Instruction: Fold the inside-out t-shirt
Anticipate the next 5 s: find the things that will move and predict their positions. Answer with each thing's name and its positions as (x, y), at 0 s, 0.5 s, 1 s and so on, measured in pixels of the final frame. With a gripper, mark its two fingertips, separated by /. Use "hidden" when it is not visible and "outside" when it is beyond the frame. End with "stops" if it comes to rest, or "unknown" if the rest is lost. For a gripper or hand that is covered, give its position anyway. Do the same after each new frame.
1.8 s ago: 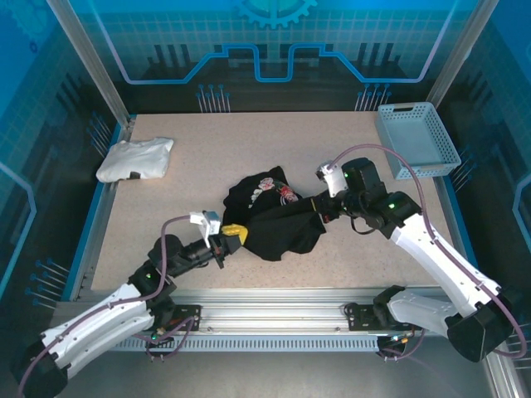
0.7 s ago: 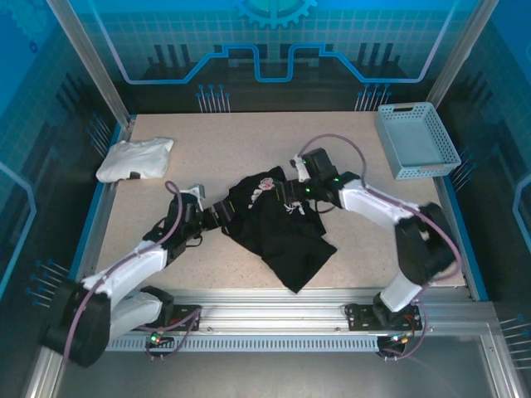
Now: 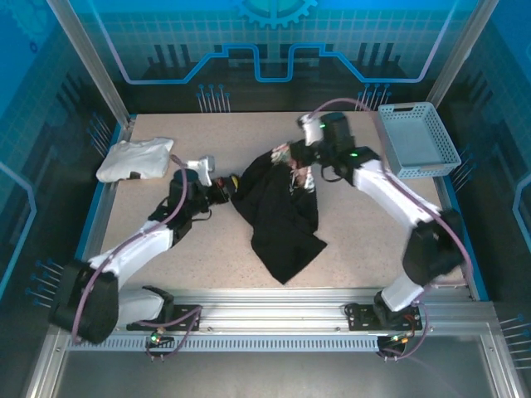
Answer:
black floral t-shirt: (280, 213) (287, 220) (287, 221) (286, 222) (287, 225) (287, 226) (287, 226) (287, 226) (287, 226) (287, 229) (287, 232)
robot's left gripper: (235, 181)/(235, 181) (230, 211)/(230, 211) (223, 229)/(223, 229) (221, 228)/(221, 228) (206, 212)/(207, 212) (220, 219)/(236, 223) (226, 206)/(249, 216) (233, 208)/(255, 222) (257, 215)/(262, 219) (254, 193)/(254, 194) (259, 201)/(259, 201)
robot's right gripper: (290, 149)/(290, 149) (321, 223)/(333, 216) (292, 203)/(308, 196) (270, 199)/(272, 198) (318, 194)/(318, 194) (314, 209)/(315, 209) (308, 193)/(308, 193) (306, 192)/(307, 192) (309, 192)/(309, 192) (321, 181)/(321, 181) (305, 200)/(317, 192)

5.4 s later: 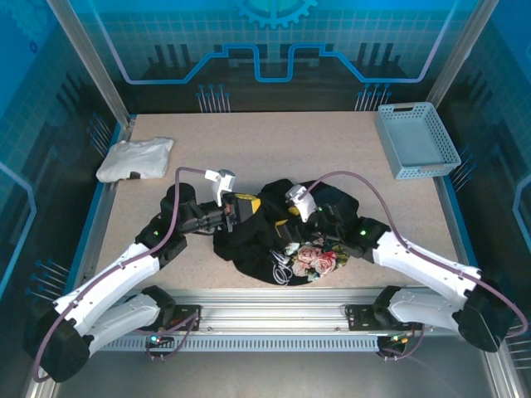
robot's left gripper: (259, 201)/(259, 201) (222, 191)/(232, 192) (245, 213)/(265, 228) (258, 209)/(264, 213) (267, 205)/(267, 205) (267, 205)/(267, 205) (251, 196)/(251, 196) (231, 197)/(240, 197) (240, 205)/(252, 211) (253, 206)/(268, 212) (265, 199)/(265, 199)
robot's right gripper: (278, 224)/(290, 211) (278, 210)/(278, 209) (277, 200)/(277, 200) (285, 209)/(285, 208) (304, 196)/(314, 191) (285, 215)/(295, 210) (290, 202)/(290, 202) (286, 198)/(286, 197) (284, 193)/(284, 192) (284, 192)/(284, 192) (293, 196)/(293, 196)

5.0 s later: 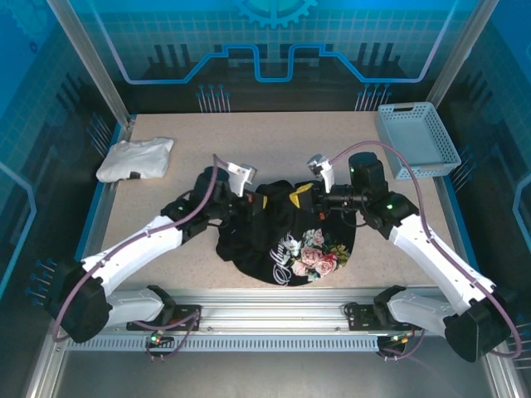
robot's left gripper: (265, 199)/(266, 199) (264, 200)/(264, 200) (264, 199)/(264, 199) (256, 192)/(256, 192) (231, 193)/(236, 192) (242, 196)/(259, 208) (257, 203)/(269, 215) (271, 200)/(271, 200) (267, 199)/(267, 199) (266, 200)/(266, 200) (235, 190)/(249, 193)
robot's right gripper: (292, 196)/(293, 196) (298, 190)/(303, 186) (283, 216)/(290, 207) (283, 215)/(283, 214) (286, 208)/(287, 208) (285, 212)/(285, 212) (286, 215)/(286, 214) (299, 212)/(300, 211) (293, 222)/(302, 207) (279, 209)/(281, 206) (277, 206)/(277, 205)

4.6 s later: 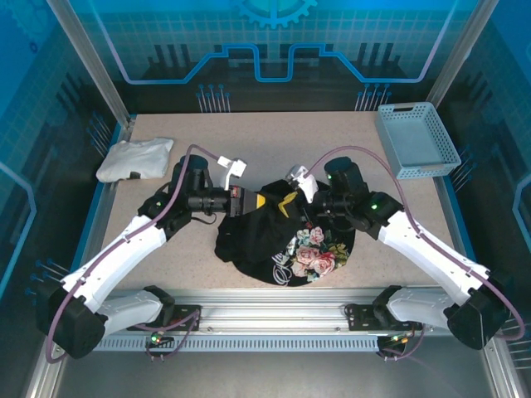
robot's left gripper: (264, 200)/(264, 200) (230, 191)/(247, 195) (254, 211)/(266, 213) (257, 213)/(258, 214) (254, 203)/(263, 211) (269, 202)/(276, 208) (272, 200)/(272, 201) (270, 190)/(270, 190) (266, 190)/(266, 190) (267, 185)/(267, 185) (271, 184)/(271, 184)
robot's right gripper: (281, 206)/(281, 205) (276, 202)/(276, 202) (275, 195)/(275, 195) (280, 189)/(281, 189) (277, 188)/(277, 188) (277, 188)/(277, 188) (279, 186)/(282, 185) (280, 213)/(290, 203) (287, 196)/(288, 196) (304, 190)/(311, 185) (270, 214)/(283, 197)

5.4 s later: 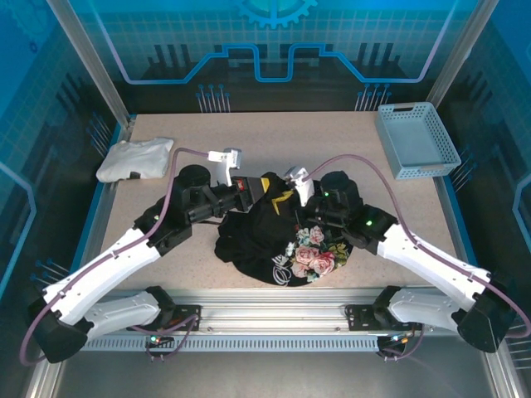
robot's left gripper: (267, 181)/(267, 182) (255, 187)/(262, 190) (267, 199)/(275, 204) (274, 194)/(280, 197) (276, 192)/(276, 192) (254, 185)/(254, 185) (256, 186)/(256, 186) (257, 187)/(257, 187) (257, 187)/(257, 187) (256, 186)/(256, 186) (250, 189)/(250, 189)
robot's right gripper: (274, 201)/(275, 201) (284, 201)/(285, 201) (286, 201)/(286, 201) (287, 204)/(287, 204) (290, 205)/(290, 204) (296, 202)/(298, 199) (304, 196)/(312, 190) (292, 210)/(299, 203) (286, 203)/(292, 198) (287, 197)/(288, 197) (301, 186)/(301, 186)

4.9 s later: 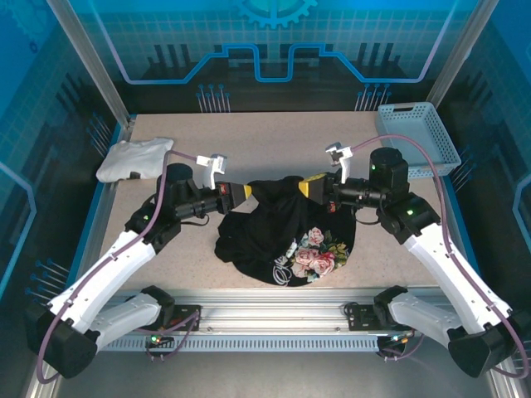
robot's left gripper: (250, 189)/(250, 189) (252, 190)/(253, 190) (257, 194)/(257, 194) (262, 198)/(262, 198) (262, 198)/(262, 198) (262, 193)/(263, 193) (254, 212)/(258, 216) (262, 224)/(267, 234) (271, 228)/(275, 243) (274, 220)/(280, 234) (273, 213)/(279, 223)
robot's right gripper: (301, 185)/(301, 185) (290, 204)/(291, 204) (298, 200)/(308, 192) (275, 235)/(281, 221) (271, 227)/(277, 217) (294, 202)/(294, 202) (296, 181)/(297, 180) stops

